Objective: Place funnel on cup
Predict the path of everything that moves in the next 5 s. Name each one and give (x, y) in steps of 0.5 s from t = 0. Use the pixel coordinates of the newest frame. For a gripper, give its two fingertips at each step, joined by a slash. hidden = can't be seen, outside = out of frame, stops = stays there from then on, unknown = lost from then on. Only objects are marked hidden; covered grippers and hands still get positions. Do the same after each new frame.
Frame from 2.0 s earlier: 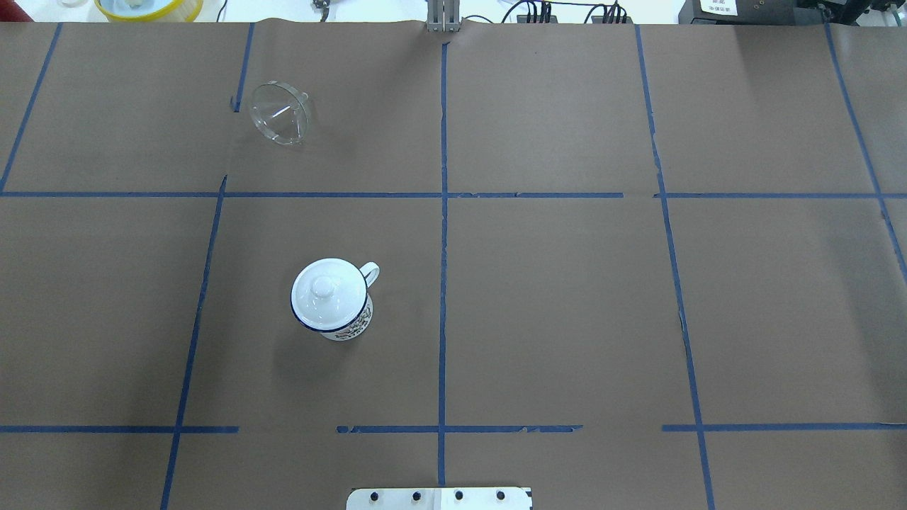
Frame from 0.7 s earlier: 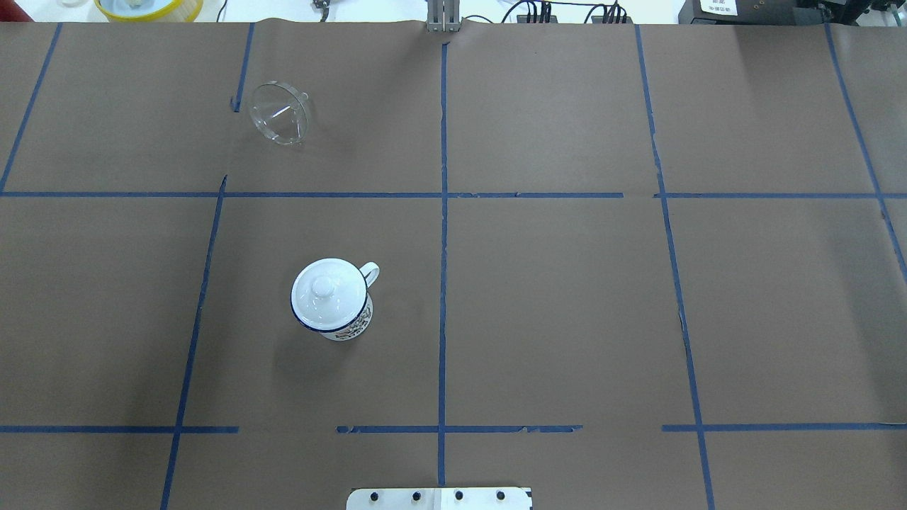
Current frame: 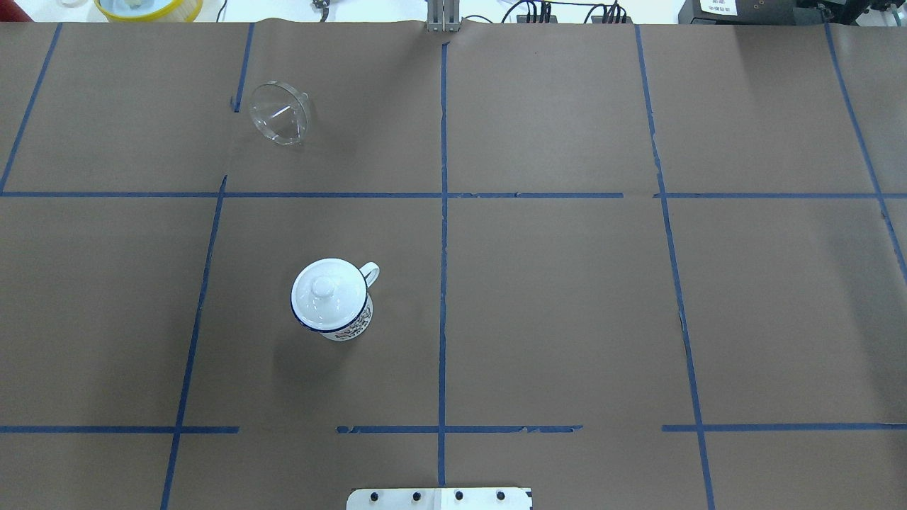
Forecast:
white round lid: (329, 293) (329, 293) (329, 293) (329, 293) (329, 293) (329, 293) (329, 293) (295, 254) (237, 238) (159, 245) (81, 253)
robot's left gripper: outside (108, 170)/(167, 161) (243, 234)/(298, 223) (288, 277)/(343, 266) (294, 289)/(345, 279) (302, 295)/(343, 287) (313, 293)/(336, 289) (291, 273)/(316, 267) (201, 194)/(227, 189) (86, 220)/(111, 218) (48, 256)/(70, 252)

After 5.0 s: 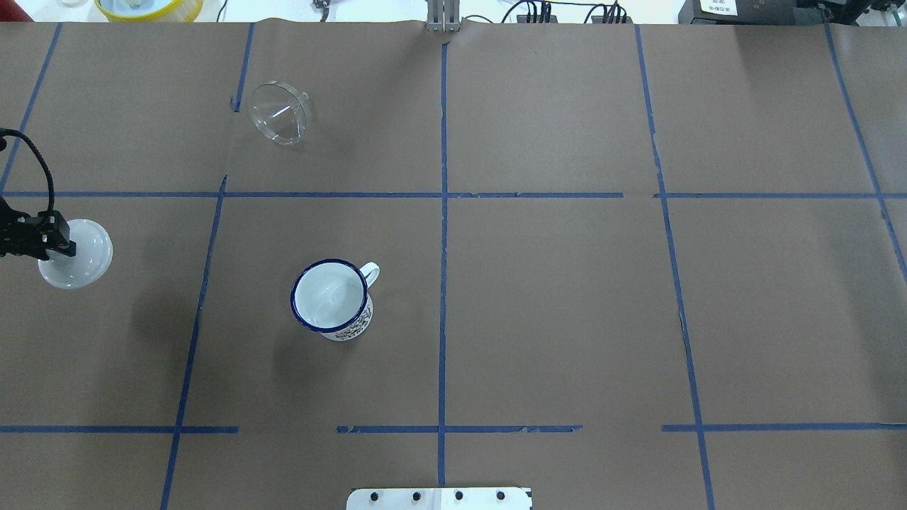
white round lid: (75, 254) (137, 277) (199, 300) (212, 308) (222, 312) stops
robot's left gripper: (49, 255)/(72, 251) (114, 276)/(135, 270) (180, 303)/(202, 295) (196, 310)/(217, 303) (186, 305)/(240, 287) (197, 231)/(246, 200) (222, 153)/(242, 103) (234, 121)/(238, 68) (260, 124)/(263, 73) (265, 121)/(267, 73) (270, 116)/(271, 71)

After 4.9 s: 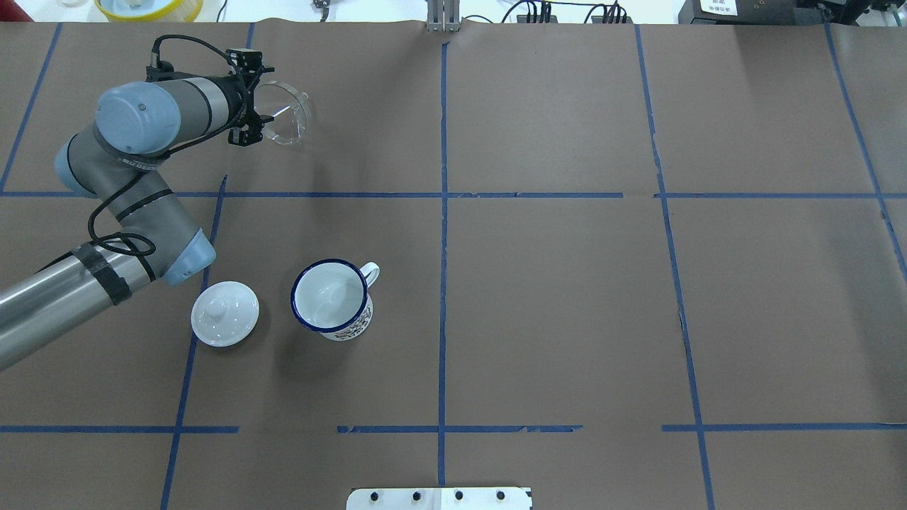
clear glass funnel: (281, 113) (281, 113) (283, 113) (285, 100) (288, 108) (291, 184) (286, 276) (299, 297) (314, 295) (322, 293) (324, 293)
robot's left gripper: (269, 117)/(270, 72) (276, 109)/(277, 73) (280, 96)/(280, 78) (286, 65)/(286, 62) (300, 64)/(300, 60) (305, 145)/(305, 142) (310, 238)/(312, 235) (325, 270)/(326, 268) (339, 265)/(341, 263) stops

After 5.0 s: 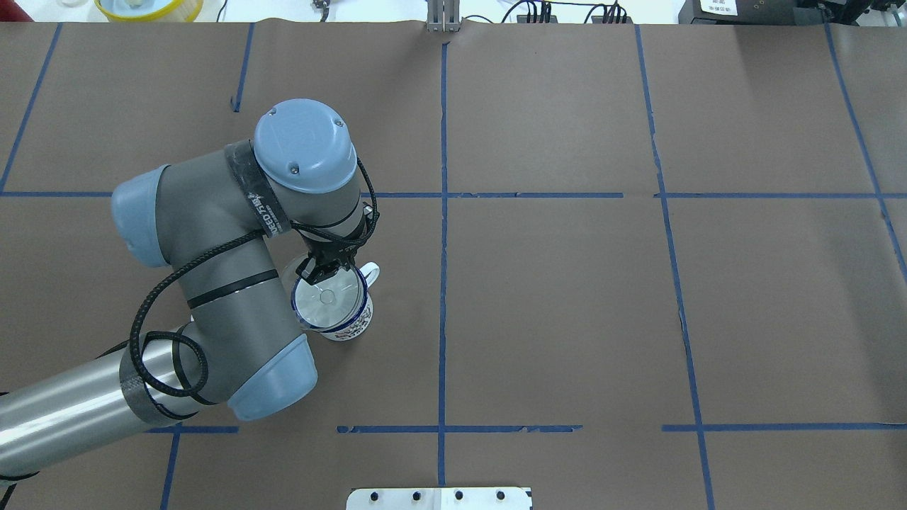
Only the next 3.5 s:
robot's left gripper: (345, 265)/(347, 263) (347, 265)/(351, 261) (319, 268)/(362, 232) (225, 199)/(287, 176) (29, 137)/(97, 138) outside outside outside

